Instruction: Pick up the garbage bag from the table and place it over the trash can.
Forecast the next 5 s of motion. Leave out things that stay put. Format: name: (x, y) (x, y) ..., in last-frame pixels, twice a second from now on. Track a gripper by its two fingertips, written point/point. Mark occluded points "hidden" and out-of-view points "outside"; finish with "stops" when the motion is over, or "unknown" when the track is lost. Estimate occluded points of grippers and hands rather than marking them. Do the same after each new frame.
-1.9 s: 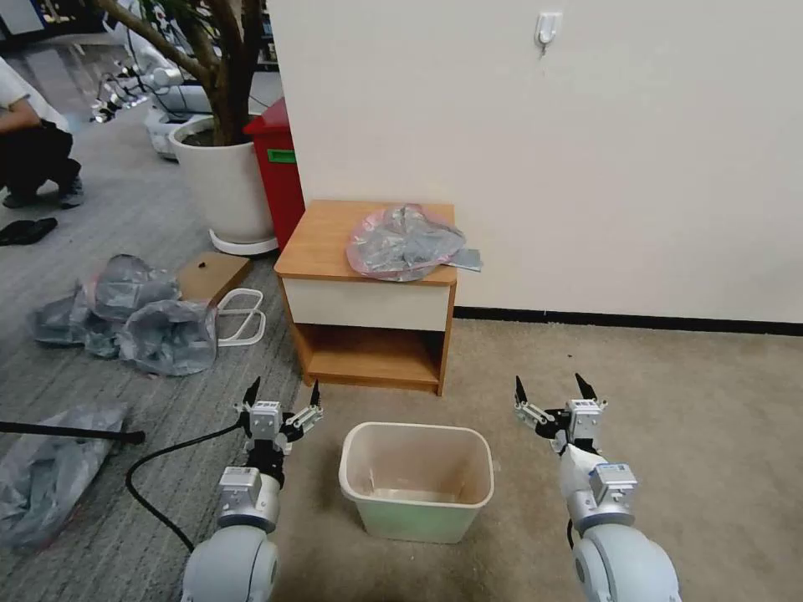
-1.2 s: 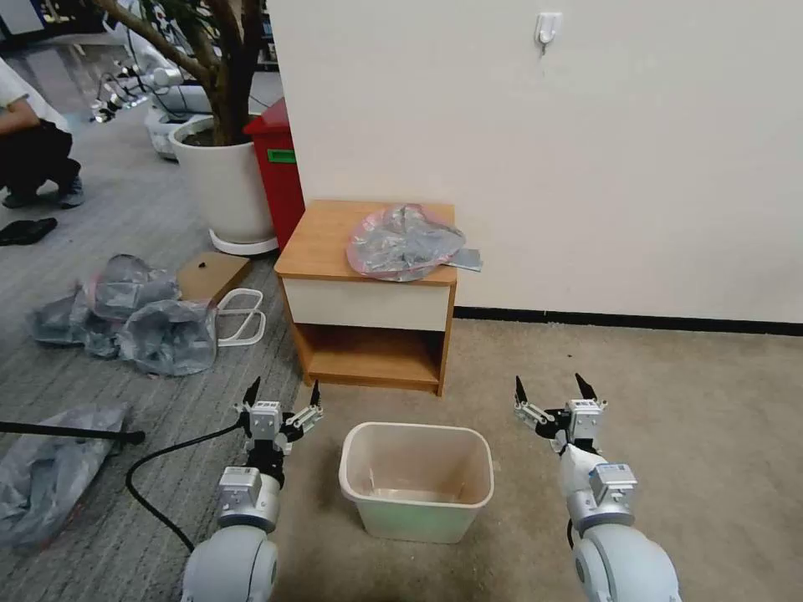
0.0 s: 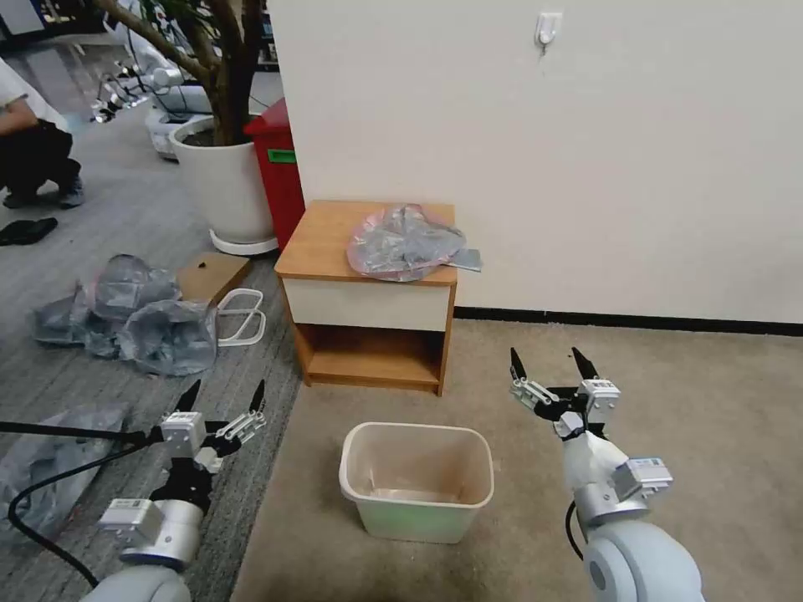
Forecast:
grey garbage bag: (405, 243) (405, 243) (405, 243) (405, 243) (405, 243) (402, 242) (401, 242) (403, 243) (389, 299) (370, 367) (363, 430)
robot's left gripper: (201, 384)/(263, 384) (195, 369)/(259, 368) (174, 363)/(241, 359) (165, 372)/(233, 365) (168, 375)/(236, 369) (172, 380)/(239, 372) (172, 382)/(238, 375) (176, 384)/(241, 377) (176, 388)/(242, 380) (154, 386)/(221, 376) (134, 387)/(203, 374)
robot's right gripper: (573, 351)/(514, 351) (555, 337)/(503, 333) (503, 308)/(469, 290) (485, 283)/(459, 258) (483, 276)/(463, 247) (472, 274)/(454, 246) (470, 264)/(459, 248) (467, 256)/(467, 255) (467, 255)/(467, 255) (448, 318)/(448, 318) (435, 454)/(434, 453)

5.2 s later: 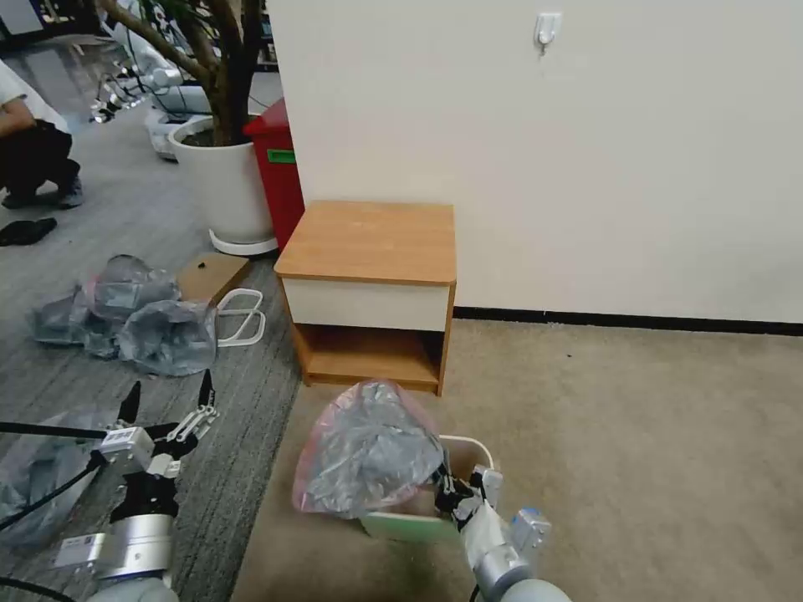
grey garbage bag: (366, 451) (365, 445) (360, 448) (359, 448) (359, 448) (362, 448) (373, 449) (378, 448) (384, 447) (388, 449) (374, 432)
light green trash can: (415, 480) (415, 480) (415, 480) (415, 480) (415, 480) (415, 480) (415, 480) (415, 480) (415, 480) (422, 483) (410, 458)
robot's left gripper: (141, 386)/(209, 373) (147, 386)/(213, 374) (157, 386)/(223, 375) (156, 356)/(231, 357) (268, 374)/(326, 381) (293, 409)/(345, 420) (318, 429)/(367, 439) (332, 437)/(378, 445) (345, 452)/(371, 453) (361, 453)/(364, 454) (339, 418)/(342, 418)
robot's right gripper: (434, 460)/(434, 460) (432, 446)/(432, 446) (444, 449)/(432, 446) (484, 442)/(445, 435) (544, 411)/(492, 393) (557, 421)/(504, 401) (560, 422)/(506, 403) (569, 426)/(513, 407) (566, 437)/(510, 419) (565, 438)/(508, 421) (509, 423)/(452, 415)

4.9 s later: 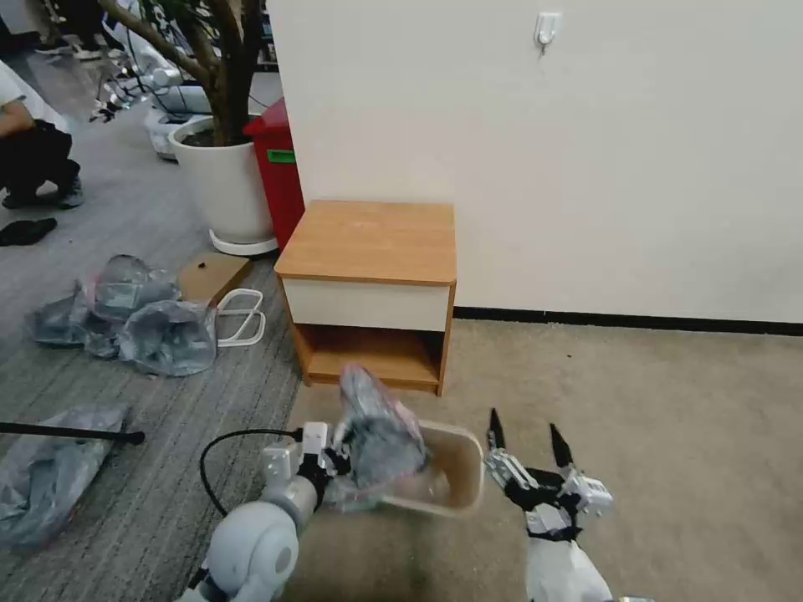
grey garbage bag: (374, 439) (373, 406) (369, 408) (369, 408) (369, 409) (373, 408) (384, 406) (394, 404) (390, 398) (386, 391) (382, 389)
light green trash can: (409, 464) (414, 434) (412, 431) (412, 431) (413, 430) (412, 430) (409, 428) (406, 426) (396, 411) (386, 396) (381, 391)
robot's left gripper: (345, 428)/(347, 428) (344, 401)/(346, 401) (342, 399)/(344, 399) (345, 401)/(347, 401) (342, 400)/(345, 400) (336, 402)/(338, 402) (340, 413)/(342, 414) (335, 399)/(337, 399) (318, 388)/(320, 388) (308, 386)/(310, 386) (306, 394)/(308, 393)
robot's right gripper: (540, 424)/(484, 410) (417, 434)/(364, 439) (433, 417)/(384, 416) (424, 416)/(386, 415) (410, 415)/(396, 415) (393, 424)/(393, 424) (418, 368)/(417, 368) (472, 361)/(472, 361) (484, 368)/(484, 368) (477, 383)/(475, 383) (483, 380)/(476, 380)

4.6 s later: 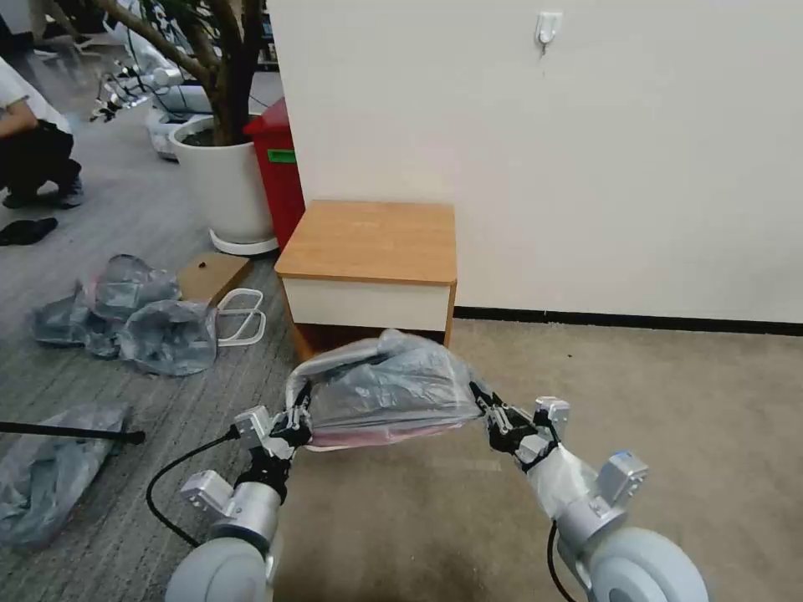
grey garbage bag: (385, 390) (381, 388) (377, 386) (374, 386) (376, 391) (374, 389) (372, 386) (372, 385) (377, 385) (388, 405) (393, 411)
light green trash can: (384, 393) (380, 391) (377, 389) (375, 389) (378, 394) (374, 392) (371, 390) (369, 388) (370, 388) (377, 406) (382, 411)
robot's left gripper: (306, 387)/(308, 386) (305, 396)/(307, 395) (300, 403)/(301, 402) (304, 405)/(306, 403) (310, 414)/(311, 413) (308, 412)/(310, 411) (305, 408)/(306, 407) (310, 405)/(311, 403) (318, 412)/(319, 410) (321, 418)/(322, 417) (323, 411)/(324, 410)
robot's right gripper: (475, 387)/(472, 387) (493, 375)/(481, 374) (520, 397)/(497, 376) (474, 394)/(448, 369) (460, 380)/(439, 361) (453, 368)/(447, 363) (444, 368)/(444, 368) (458, 379)/(458, 379) (477, 377)/(477, 377) (513, 366)/(495, 358) (508, 394)/(482, 378)

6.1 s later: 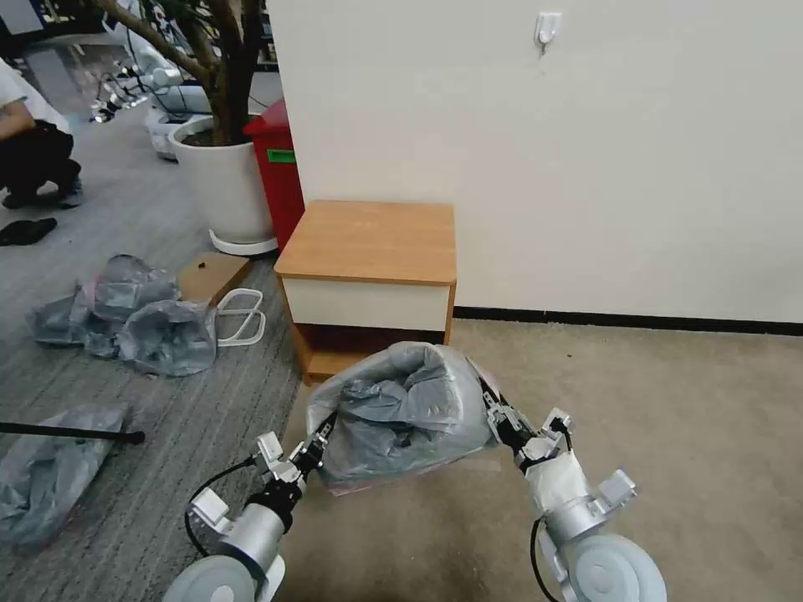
grey garbage bag: (401, 413) (391, 411) (381, 410) (373, 413) (374, 432) (386, 448) (419, 472) (431, 478) (405, 471) (400, 475) (403, 468)
light green trash can: (390, 413) (383, 412) (375, 411) (370, 414) (374, 434) (387, 450) (419, 475) (429, 483) (404, 475) (397, 480) (401, 474)
robot's left gripper: (336, 417)/(337, 416) (345, 421)/(346, 420) (328, 416)/(329, 416) (308, 421)/(310, 420) (303, 412)/(305, 412) (323, 415)/(325, 415) (354, 431)/(356, 431) (362, 440)/(364, 441) (328, 451)/(330, 451) (332, 466)/(333, 465) (338, 469)/(357, 464)
robot's right gripper: (485, 386)/(480, 383) (496, 382)/(496, 382) (496, 388)/(488, 384) (530, 347)/(492, 352) (443, 389)/(430, 403) (412, 449)/(412, 449) (401, 454)/(400, 455) (408, 464)/(408, 464) (427, 410)/(427, 410) (452, 371)/(425, 390) (468, 380)/(416, 419)

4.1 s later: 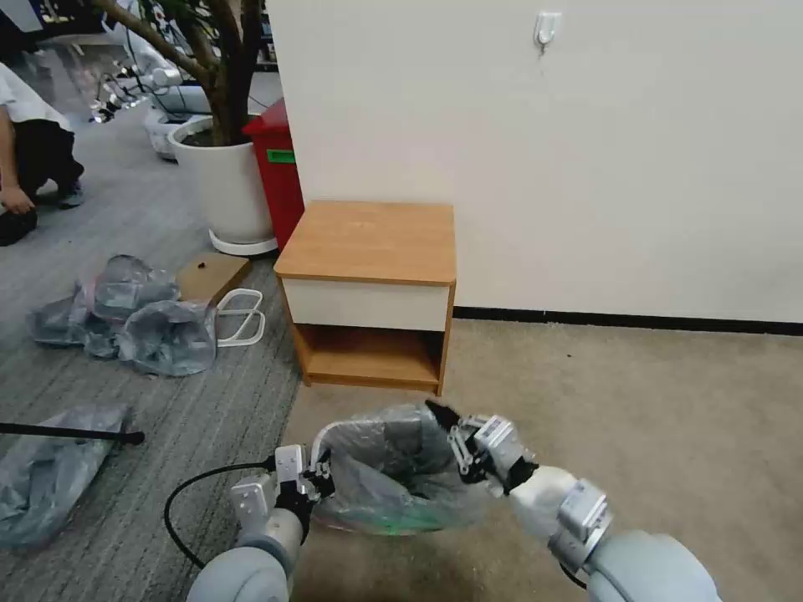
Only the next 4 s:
robot's left gripper: (326, 454)/(328, 453) (334, 465)/(335, 465) (333, 470)/(358, 463) (298, 449)/(344, 442) (244, 382)/(302, 384) (236, 385)/(295, 385) stops
robot's right gripper: (431, 399)/(429, 401) (458, 373)/(425, 397) (469, 381)/(417, 420) (491, 380)/(436, 402) (525, 398)/(470, 404) stops

